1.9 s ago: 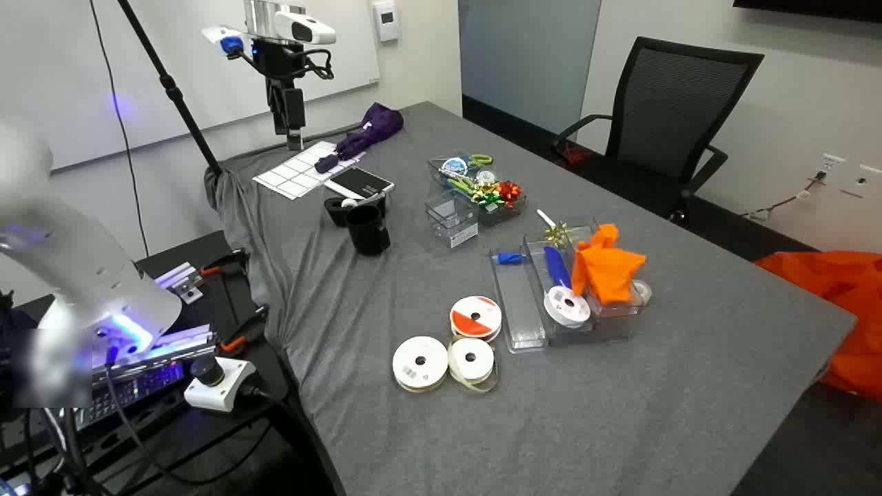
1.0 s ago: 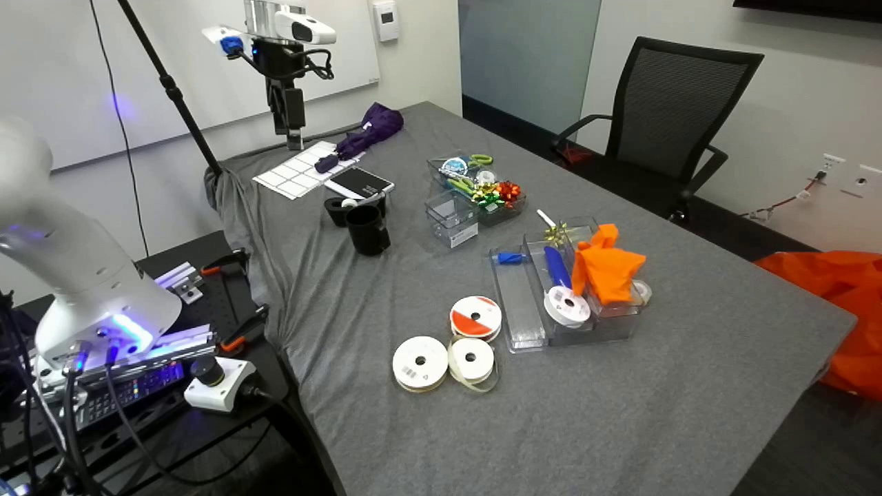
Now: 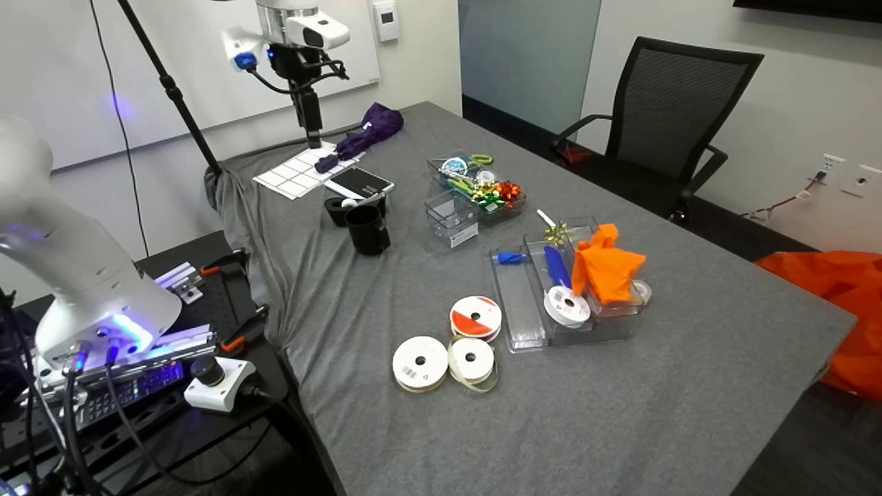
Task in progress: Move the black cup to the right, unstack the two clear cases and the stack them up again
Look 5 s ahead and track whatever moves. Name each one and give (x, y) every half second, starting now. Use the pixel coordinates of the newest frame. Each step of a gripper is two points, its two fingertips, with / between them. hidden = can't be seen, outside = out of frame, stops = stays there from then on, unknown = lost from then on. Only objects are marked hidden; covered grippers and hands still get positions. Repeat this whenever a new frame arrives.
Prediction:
gripper: (316, 146)/(306, 126) (349, 166)/(345, 143) (366, 197)/(366, 171) (361, 218)/(364, 192) (358, 234)/(360, 209) (365, 242)/(366, 218) (371, 245)/(371, 230) (373, 239)/(373, 237) (374, 238)/(374, 236) (372, 225)/(371, 223) (373, 231)/(372, 229)

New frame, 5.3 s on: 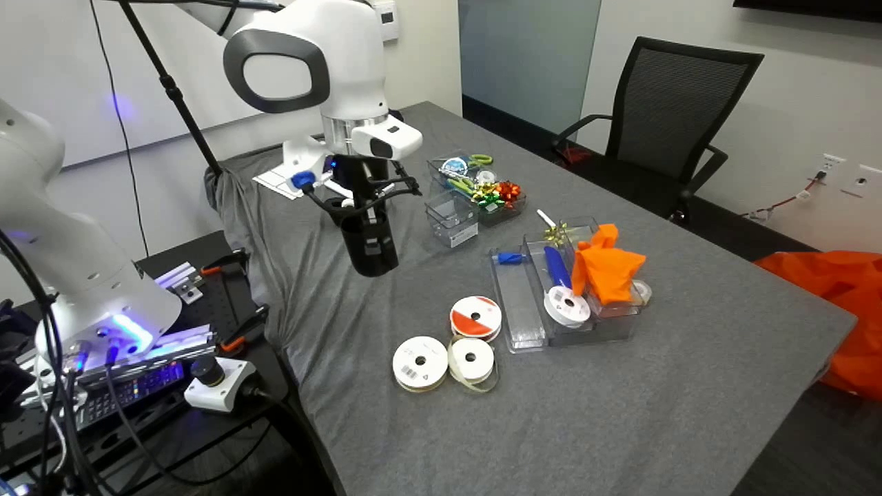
black cup: (368, 242) (387, 261) (390, 263) (405, 267) (417, 280) (429, 297) stops
gripper: (374, 251)/(373, 249) (392, 270)/(391, 268) (396, 271)/(395, 269) (406, 276)/(406, 274) (430, 299)/(429, 296) (435, 310)/(435, 308) (437, 319)/(434, 309) (445, 322)/(432, 294) (435, 294)/(418, 261) (436, 233)/(420, 205) (436, 229)/(421, 201)

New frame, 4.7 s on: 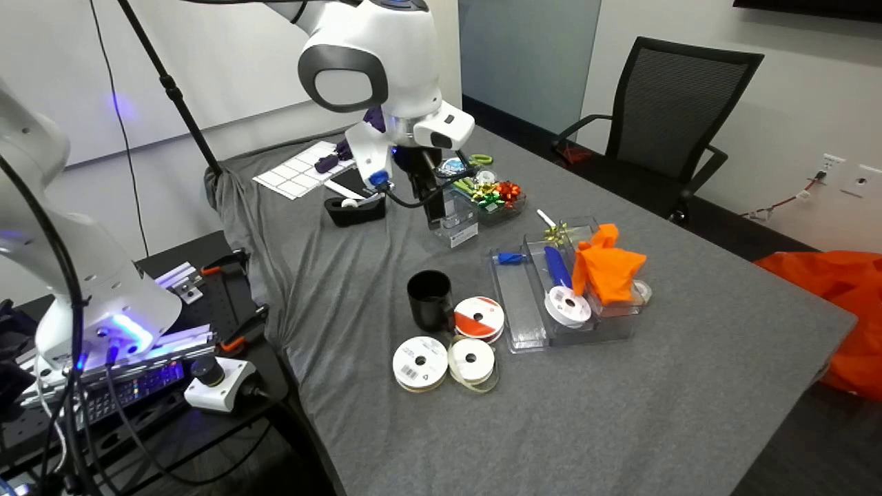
plain clear case: (451, 215) (451, 215) (451, 215) (451, 215) (451, 215) (451, 215) (451, 214) (456, 211) (450, 210) (423, 205) (395, 204)
gripper: (436, 227)/(420, 199) (435, 223)/(422, 195) (441, 190)/(430, 164) (461, 195)/(447, 170) (472, 215)/(457, 192) (469, 228)/(454, 208) (466, 225)/(459, 216) (463, 219)/(463, 218) (458, 215)/(457, 214) (432, 205)/(431, 204) (406, 202)/(404, 200)

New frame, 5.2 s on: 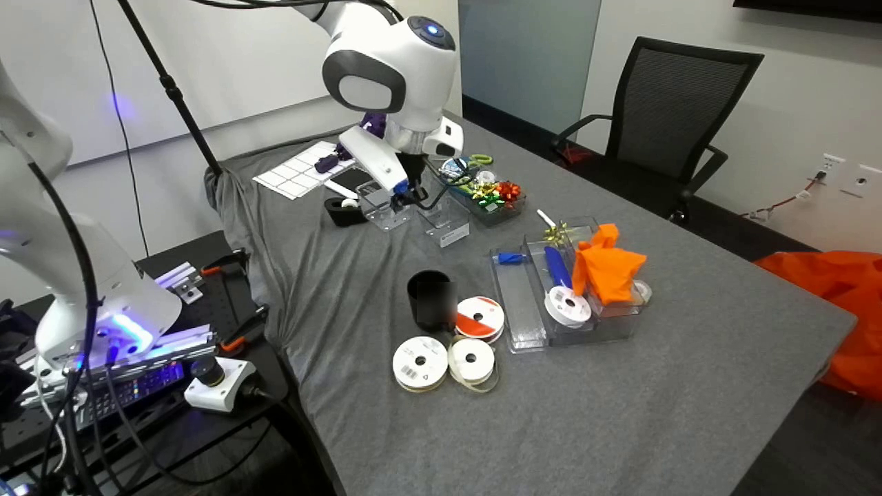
plain clear case: (384, 204) (392, 227) (400, 245) stops
gripper: (398, 209)/(397, 208) (403, 231)/(402, 230) (409, 254)/(408, 253) (415, 258)/(404, 247) (420, 228)/(398, 205) (438, 197)/(419, 171) (452, 200)/(440, 174) (462, 216)/(449, 191) (464, 229)/(451, 208) (462, 229)/(457, 220) (462, 225)/(462, 224)

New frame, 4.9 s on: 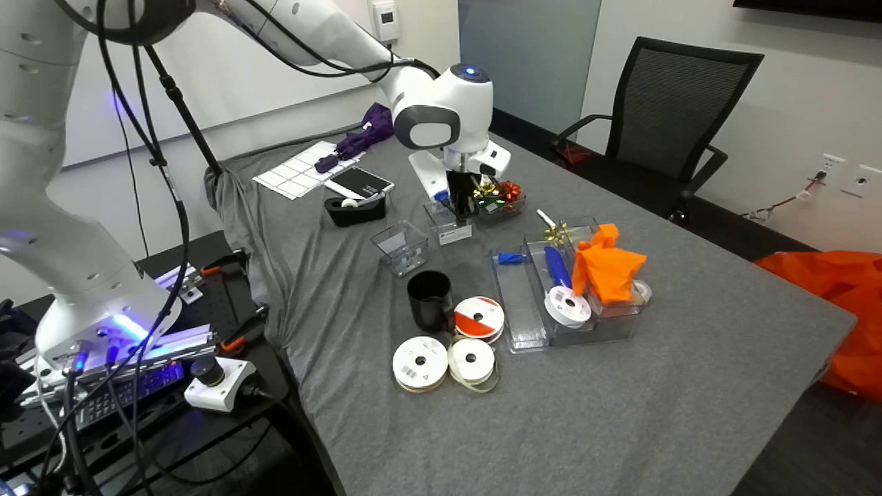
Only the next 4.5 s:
clear case with white label: (448, 220) (434, 210) (419, 199) (406, 192) (399, 202) (393, 212) (391, 224) (392, 227) (395, 226) (398, 225)
gripper: (462, 225)/(461, 224) (460, 224)/(459, 223) (443, 213)/(443, 212) (420, 189)/(420, 188) (410, 197)/(409, 196) (413, 218)/(412, 217) (409, 232)/(408, 231) (409, 231)/(408, 229) (412, 227)/(411, 226) (416, 223)/(415, 222)

